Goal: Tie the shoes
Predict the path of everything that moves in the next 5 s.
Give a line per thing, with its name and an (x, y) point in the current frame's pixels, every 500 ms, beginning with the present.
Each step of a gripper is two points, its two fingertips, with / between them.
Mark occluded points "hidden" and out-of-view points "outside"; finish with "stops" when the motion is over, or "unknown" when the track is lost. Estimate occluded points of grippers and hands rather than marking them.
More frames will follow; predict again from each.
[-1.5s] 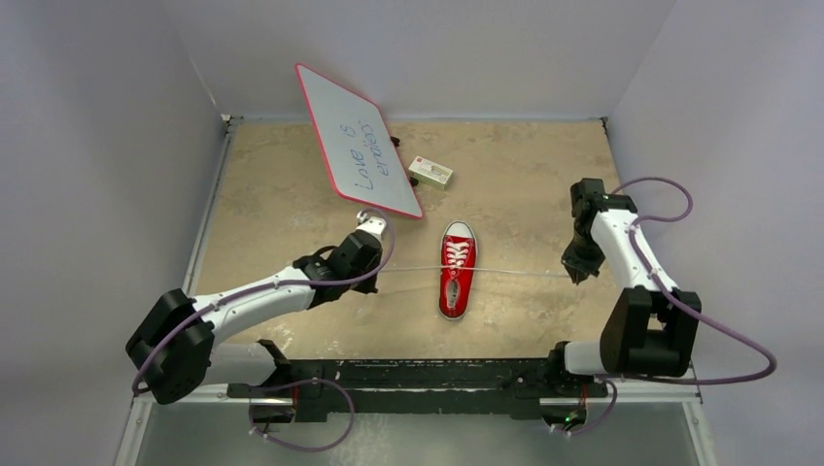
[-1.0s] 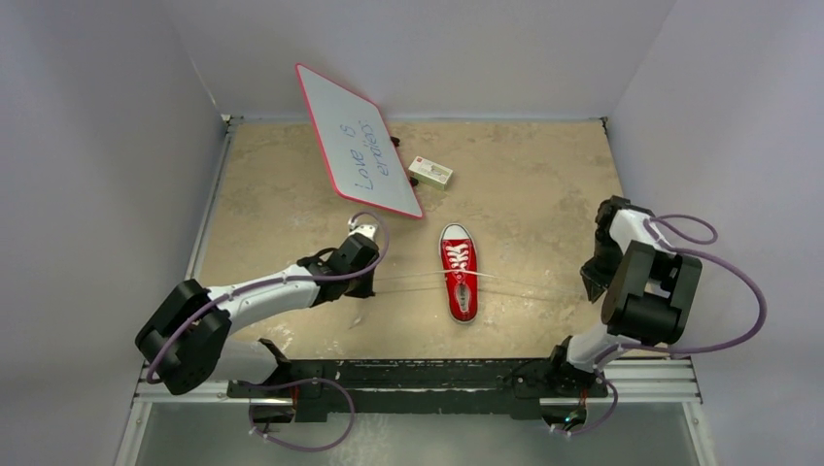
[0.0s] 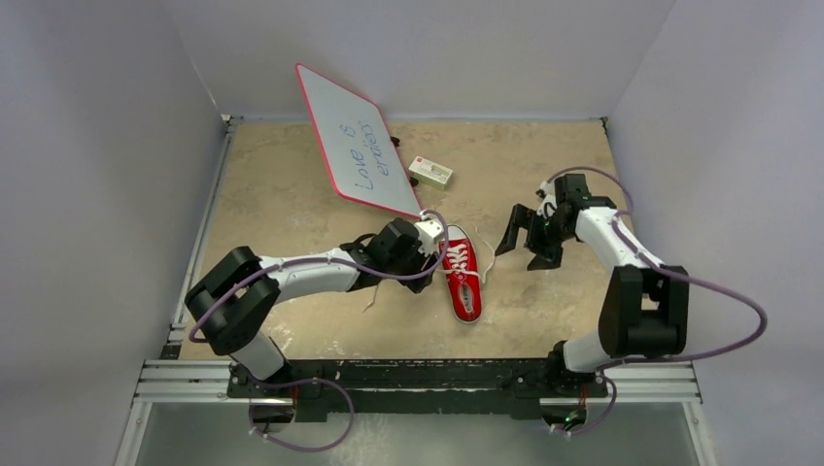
robot's left gripper: (415, 266)/(430, 280) (427, 272)/(431, 275) (420, 278)/(422, 280) (427, 276)/(428, 277) (433, 267)/(434, 268) (441, 255)/(441, 256) (441, 279)/(442, 279) (456, 262)/(457, 263) (460, 273)/(460, 275) (450, 289)/(450, 291) (458, 287)/(459, 288)
robot's right gripper: (497, 253)/(526, 266) (470, 271)/(489, 286) (449, 274)/(466, 289) (491, 228)/(517, 231) (490, 254)/(506, 257) (489, 255)/(499, 257) (502, 248)/(502, 248) (471, 197)/(471, 197) (418, 235)/(418, 235) (402, 269)/(403, 269) (430, 224)/(441, 229)

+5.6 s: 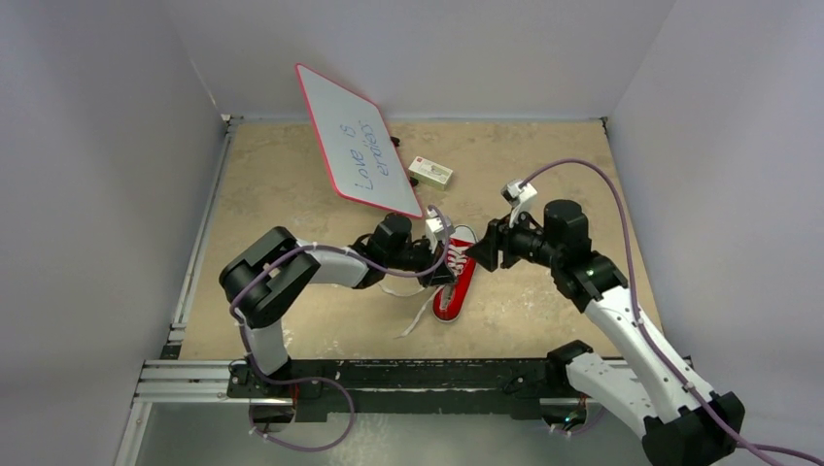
robot's left gripper: (457, 280)/(458, 280) (458, 268)/(458, 269) (455, 264)/(456, 265) stops
robot's right gripper: (466, 250)/(480, 240) (433, 277)/(438, 262) (410, 303)/(410, 284) (399, 302)/(398, 284) (401, 301)/(401, 287) (403, 292)/(403, 292) (438, 290)/(438, 290) (427, 308)/(432, 291) (412, 304)/(409, 290) (408, 304)/(403, 291) (407, 307)/(402, 294)

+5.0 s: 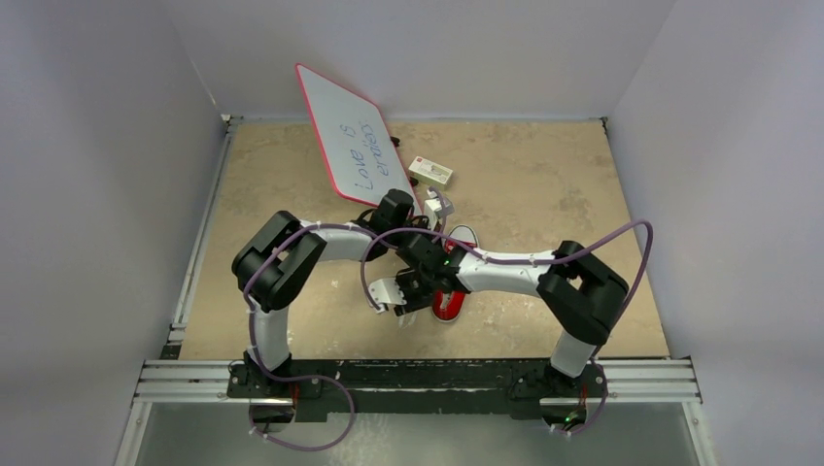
robot's left gripper: (451, 262)/(451, 263) (451, 263)/(451, 263) (451, 261)/(452, 262) (454, 253)/(455, 254) (450, 258)/(451, 258) (447, 259)/(448, 259) (446, 264)/(446, 264) (445, 265)/(446, 266) (446, 264)/(446, 265) (437, 273)/(438, 274) (428, 286)/(428, 287)
robot's right gripper: (407, 307)/(402, 295) (404, 299)/(404, 299) (435, 295)/(435, 295) (466, 283)/(466, 283) (493, 287)/(493, 287) (491, 301)/(505, 304) (452, 275)/(463, 268) (455, 275)/(463, 271) (456, 282)/(460, 280) stops

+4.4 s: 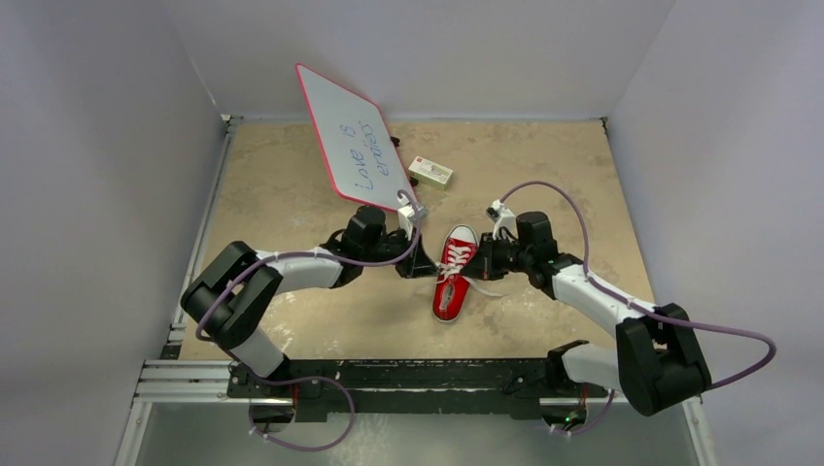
robot's left gripper: (439, 271)/(440, 271) (429, 285)/(430, 285) (414, 283)/(420, 288) (438, 249)/(444, 254) (448, 265)/(451, 267) (452, 265)/(452, 265) (457, 262)/(458, 263) (453, 261)/(457, 264) (452, 265)/(455, 269) (453, 267)/(454, 267) (459, 264)/(459, 264)

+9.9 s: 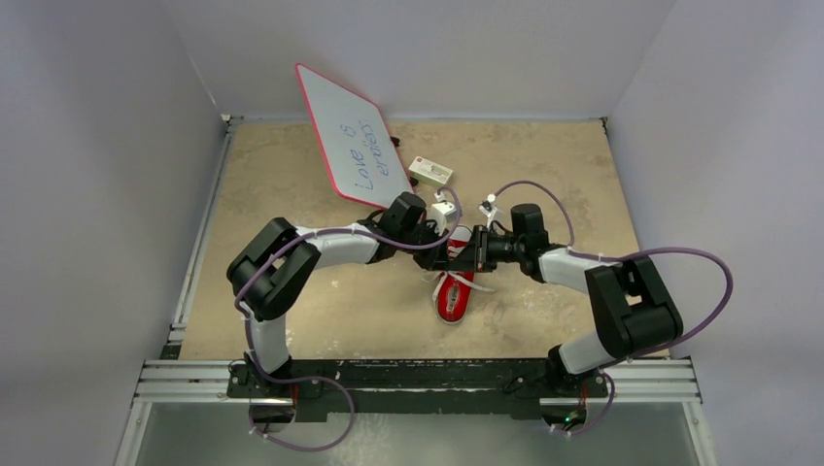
robot's right gripper: (447, 267)/(448, 267) (449, 266)/(453, 268) (460, 257)/(463, 258) (458, 261)/(458, 261) (456, 259)/(457, 260) (453, 260)/(455, 260) (453, 258)/(453, 258) (451, 256)/(456, 258) (454, 264)/(455, 264) (454, 263)/(454, 263) (449, 258)/(451, 259)

